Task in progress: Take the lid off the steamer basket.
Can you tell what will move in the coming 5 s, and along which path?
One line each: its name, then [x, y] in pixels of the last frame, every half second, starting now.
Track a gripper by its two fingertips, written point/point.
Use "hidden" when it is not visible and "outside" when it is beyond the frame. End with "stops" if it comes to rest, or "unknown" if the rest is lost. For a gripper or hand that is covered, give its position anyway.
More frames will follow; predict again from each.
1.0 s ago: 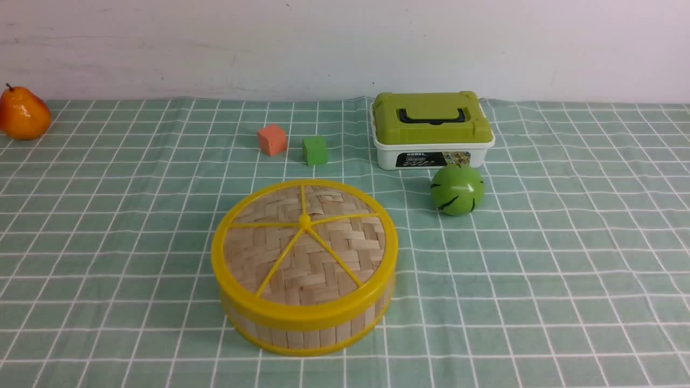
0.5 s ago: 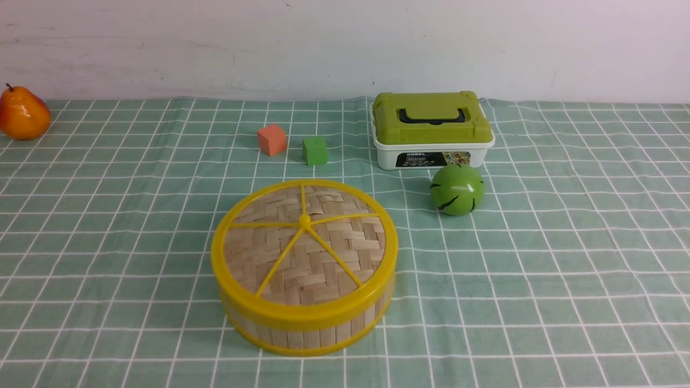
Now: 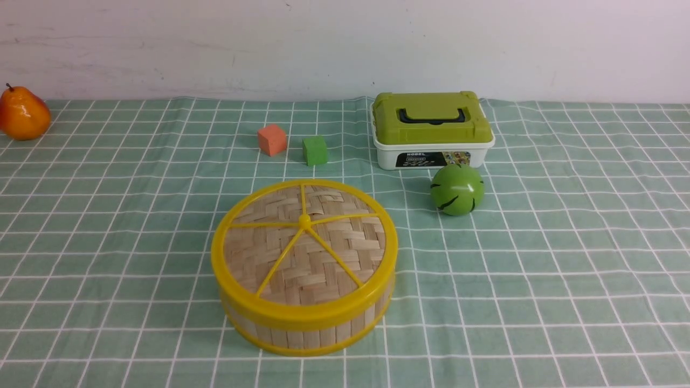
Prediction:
yellow-rimmed woven bamboo lid: [304, 252] [304, 252] [304, 252] [304, 252] [304, 252] [304, 252] [304, 252] [304, 252] [304, 252] [305, 253] [355, 216]
robot's right gripper: outside outside outside outside outside [568, 213]/[569, 212] [344, 190]/[354, 181] [284, 237]/[314, 215] [297, 230]/[309, 221] [291, 227]/[306, 217] [311, 183]/[318, 179]

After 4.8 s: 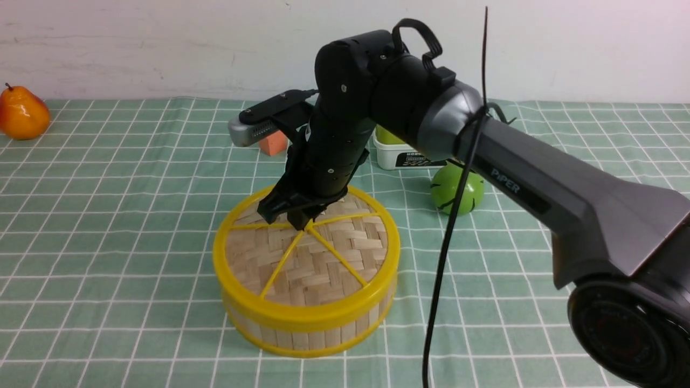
yellow-rimmed woven bamboo lid: [306, 254] [428, 158] [550, 268] [524, 293] [519, 297] stops
robot's right gripper: [297, 221]/[304, 217] [384, 72]/[392, 66] [546, 229]/[554, 226] [514, 261]/[534, 254] [658, 174]/[663, 172] outside outside outside outside stops

